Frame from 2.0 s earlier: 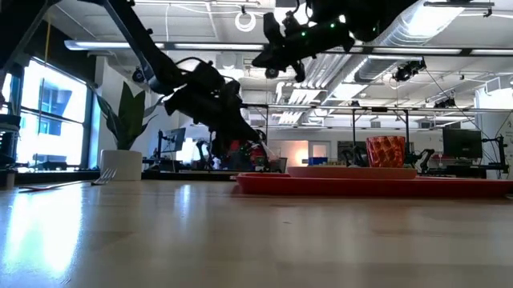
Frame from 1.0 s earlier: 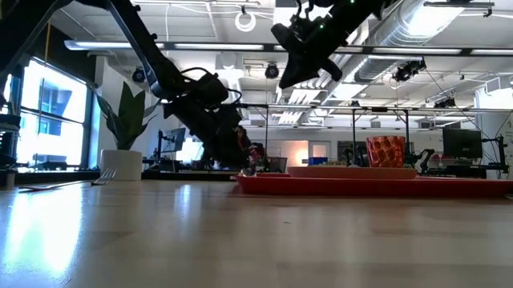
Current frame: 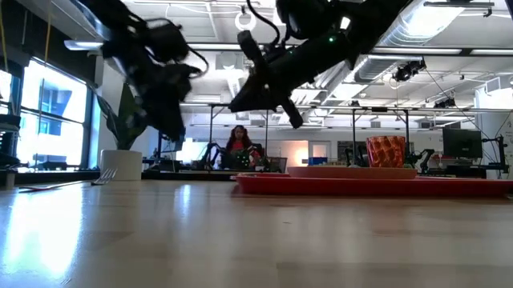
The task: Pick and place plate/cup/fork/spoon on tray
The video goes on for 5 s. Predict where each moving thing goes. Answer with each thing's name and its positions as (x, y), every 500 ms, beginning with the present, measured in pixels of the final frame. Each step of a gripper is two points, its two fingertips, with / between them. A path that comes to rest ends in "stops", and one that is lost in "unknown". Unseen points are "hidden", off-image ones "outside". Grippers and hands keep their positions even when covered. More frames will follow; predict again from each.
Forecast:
fork with red handle: (71, 183) (71, 183) (70, 176) (68, 149) (62, 171) (58, 184) (57, 184) (66, 181) (110, 163) (143, 133) (177, 102)
robot's left gripper: (178, 139)/(183, 134) (117, 143)/(126, 140) (105, 161)/(115, 162) (114, 181)/(122, 182) (104, 159)/(111, 158) (85, 155)/(92, 154) (46, 192)/(53, 192) (61, 189)/(62, 189) (155, 147)/(155, 146) (180, 114)/(180, 114) (197, 89)/(197, 89)
robot's right gripper: (229, 109)/(230, 110) (200, 58)/(209, 76) (202, 61)/(213, 81) (203, 67)/(214, 85) (204, 71)/(214, 89) (206, 73)/(217, 91) (207, 76)/(218, 94) (207, 76)/(217, 94) (209, 77)/(219, 96) (222, 58)/(230, 75) (226, 58)/(237, 75)

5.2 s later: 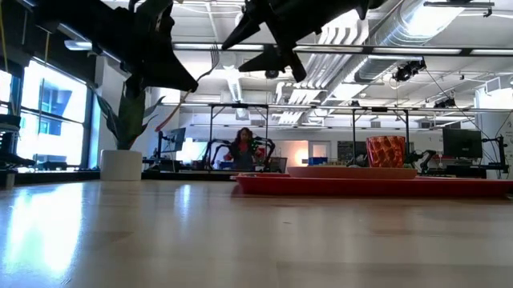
fork with red handle: (190, 90) (199, 91) (208, 91) (216, 92) (242, 108) (269, 125) (287, 141) (276, 158) (274, 160) (275, 164) (270, 175)
robot's left gripper: (197, 89)/(197, 88) (206, 77)/(206, 77) (214, 75)/(214, 75) (229, 86)/(231, 84) (230, 86)/(233, 79) (226, 96)/(230, 91) (221, 106)/(225, 103) (217, 111)/(222, 108) (223, 104)/(227, 101) (222, 101)/(226, 98) (210, 45)/(213, 41)
robot's right gripper: (222, 49)/(237, 69) (219, 46)/(232, 66) (223, 49)/(235, 64) (234, 72)/(234, 73) (243, 73)/(243, 74) (257, 90)/(257, 90) (267, 117)/(267, 117) (256, 147)/(256, 147) (258, 147)/(258, 147) (257, 147)/(258, 147) (258, 149)/(261, 155)

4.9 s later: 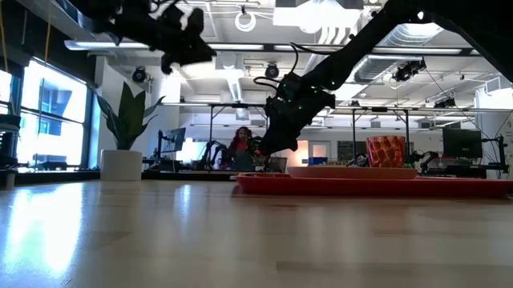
robot's left gripper: (213, 60)/(217, 56) outside outside outside outside (205, 42)/(205, 42) (185, 33)/(185, 33) (155, 30)/(155, 30) (141, 48)/(141, 48) (116, 52)/(116, 52) (128, 70)/(128, 70)
robot's right gripper: (258, 148)/(260, 154) (249, 95)/(251, 101) (269, 3)/(269, 4) outside outside outside outside outside (431, 9)/(431, 9) (418, 31)/(418, 31) (416, 40)/(416, 40)

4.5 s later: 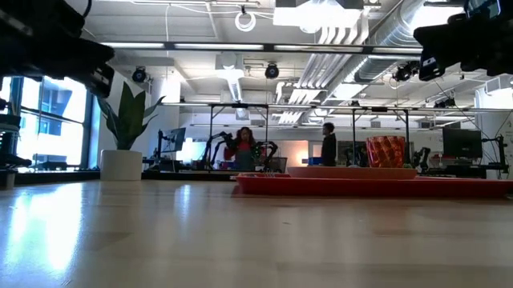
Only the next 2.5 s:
robot's left gripper: (116, 52)/(116, 52) (128, 70)/(128, 70) (132, 73)/(132, 73) stops
robot's right gripper: (418, 31)/(418, 31) (416, 40)/(416, 40) (416, 46)/(416, 46) stops

